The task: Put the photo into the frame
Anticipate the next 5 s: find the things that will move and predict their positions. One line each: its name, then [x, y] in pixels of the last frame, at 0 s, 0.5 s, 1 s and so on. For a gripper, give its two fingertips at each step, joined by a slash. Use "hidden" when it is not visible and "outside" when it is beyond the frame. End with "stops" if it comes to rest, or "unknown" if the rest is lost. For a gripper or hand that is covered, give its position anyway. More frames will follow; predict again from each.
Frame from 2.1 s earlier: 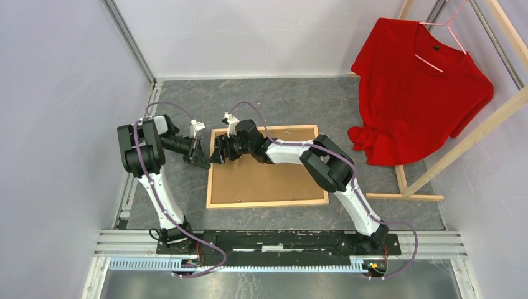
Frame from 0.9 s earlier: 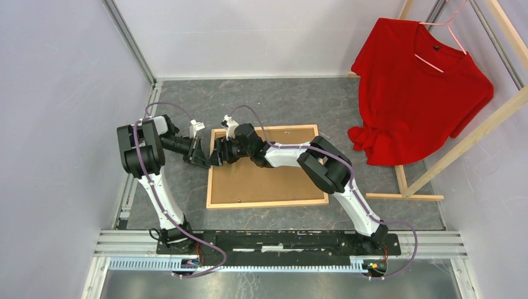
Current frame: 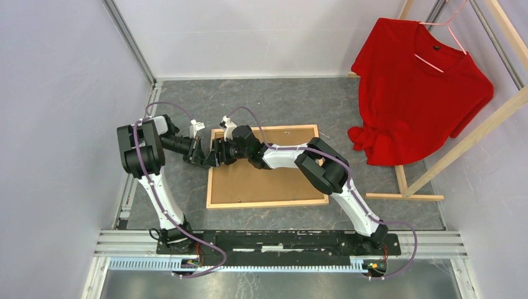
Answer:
wooden picture frame: [266, 165] [266, 165] [266, 165] [266, 165] [266, 165] [266, 165] [265, 163] [264, 158] [263, 154] stops
robot's left gripper: [210, 166]/[210, 166] [210, 166]/[210, 166] [210, 166]/[210, 166] [210, 166]/[210, 166] [210, 166]/[210, 166] [208, 167]/[209, 167] [202, 176]/[205, 177] [209, 185]/[211, 188] [220, 198]/[223, 204] [201, 138]/[207, 146] [202, 136]/[205, 138]
robot's right gripper: [205, 164]/[215, 160] [206, 164]/[217, 160] [208, 164]/[219, 161] [206, 162]/[216, 159] [205, 161]/[215, 159] [210, 158]/[224, 154] [303, 137]/[321, 141] [298, 133]/[314, 139] [279, 108]/[297, 112] [304, 122]/[324, 126] [304, 167]/[321, 173]

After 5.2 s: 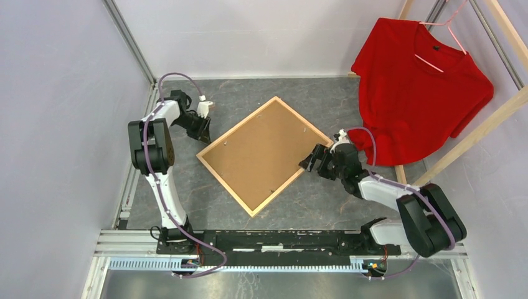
wooden picture frame: [265, 153] [268, 165] stops
robot's left gripper: [209, 143]/[211, 144] [213, 180]/[215, 182] [213, 167]/[216, 170] [218, 172]/[219, 173] [219, 174]/[220, 175] stops
robot's right gripper: [300, 164]/[316, 170] [298, 147]/[315, 152] [280, 144]/[297, 144] [238, 170]/[251, 165] [225, 182]/[238, 177] [222, 181]/[234, 176] [219, 181]/[231, 176] [217, 181]/[228, 176] stops

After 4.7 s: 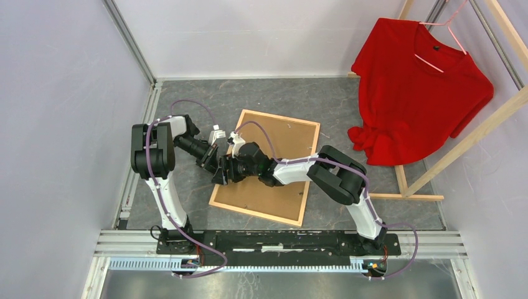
robot's left gripper: [220, 176]/[221, 176] [221, 177]/[222, 177] [221, 177]/[222, 177] [222, 177]/[222, 177] [222, 177]/[222, 178] [222, 177]/[222, 177] [222, 177]/[222, 177] [222, 177]/[222, 178] [222, 177]/[222, 178] [219, 172]/[221, 173] [223, 158]/[225, 158]
robot's right gripper: [213, 179]/[225, 175] [219, 178]/[231, 174] [219, 180]/[231, 175] [218, 183]/[230, 178] [217, 181]/[229, 176] [217, 181]/[229, 177] [215, 184]/[228, 179] [214, 181]/[227, 176] [213, 181]/[226, 176] [261, 149]/[278, 148] [279, 145]/[296, 146]

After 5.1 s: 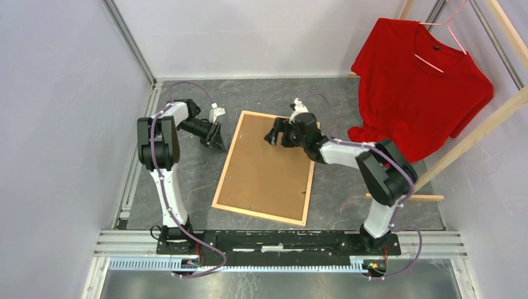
robot's right gripper: [266, 138]/[281, 139] [238, 134]/[250, 134] [230, 134]/[242, 134] [228, 133]/[240, 134] [237, 133]/[248, 134] [229, 139]/[241, 139] stops

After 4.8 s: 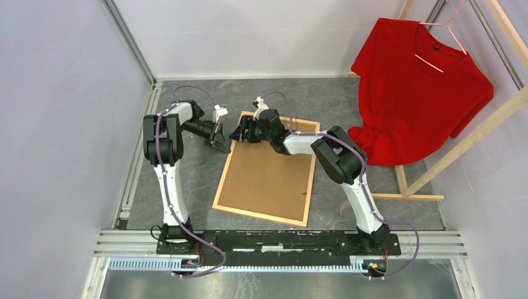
wooden picture frame: [270, 167] [270, 167] [270, 167] [270, 167] [273, 168] [274, 169] [274, 169] [274, 168] [275, 166] [275, 163] [276, 159]
robot's left gripper: [230, 152]/[231, 152] [230, 152]/[231, 152] [230, 152]/[231, 152] [230, 152]/[231, 152] [232, 154]/[232, 154] [233, 155]/[234, 155] [233, 155]/[234, 155] [233, 155]/[234, 155] [233, 155]/[234, 155] [234, 155]/[234, 155] [231, 164]/[232, 164]

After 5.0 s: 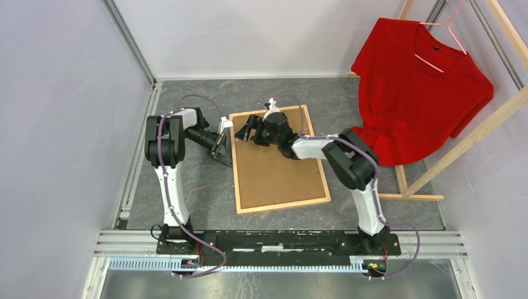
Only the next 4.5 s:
wooden picture frame: [276, 159] [276, 159] [280, 158] [272, 166] [267, 171] [261, 181] stops
robot's left gripper: [231, 164]/[232, 164] [233, 172]/[234, 172] [243, 186]/[244, 188] [232, 183]/[232, 189] [211, 127]/[215, 130] [216, 150]/[217, 150] [212, 152]/[213, 152] stops
robot's right gripper: [237, 134]/[251, 137] [297, 111]/[315, 116] [280, 110]/[297, 114] [262, 119]/[279, 120] [257, 123]/[273, 124] [249, 133]/[265, 133] [235, 133]/[250, 133] [218, 151]/[232, 151] [214, 152]/[227, 153] [213, 150]/[226, 151]

